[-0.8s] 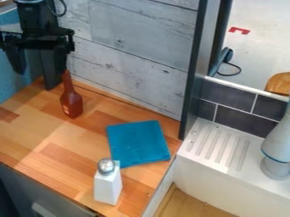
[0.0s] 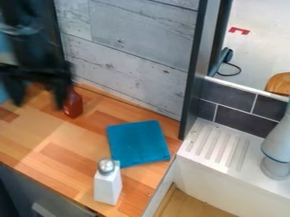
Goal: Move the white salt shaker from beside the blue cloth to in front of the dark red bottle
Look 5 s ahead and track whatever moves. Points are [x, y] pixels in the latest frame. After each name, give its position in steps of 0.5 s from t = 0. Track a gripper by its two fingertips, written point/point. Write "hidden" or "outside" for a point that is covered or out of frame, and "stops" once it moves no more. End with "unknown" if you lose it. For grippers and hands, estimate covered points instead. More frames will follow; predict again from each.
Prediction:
white salt shaker: [108, 183] [108, 183] [108, 183] [108, 183] [108, 183] [112, 182] [117, 183] [114, 171] [85, 121] [68, 106] [62, 111]
black robot gripper: [19, 106]/[60, 109] [21, 140]/[59, 147] [23, 174]/[58, 186] [48, 183]/[83, 194] [68, 183]/[101, 194] [93, 175]/[126, 185] [104, 174]/[130, 181] [99, 159]/[124, 164] [66, 110]/[92, 111] [53, 98]/[75, 98] [48, 105]/[69, 103]

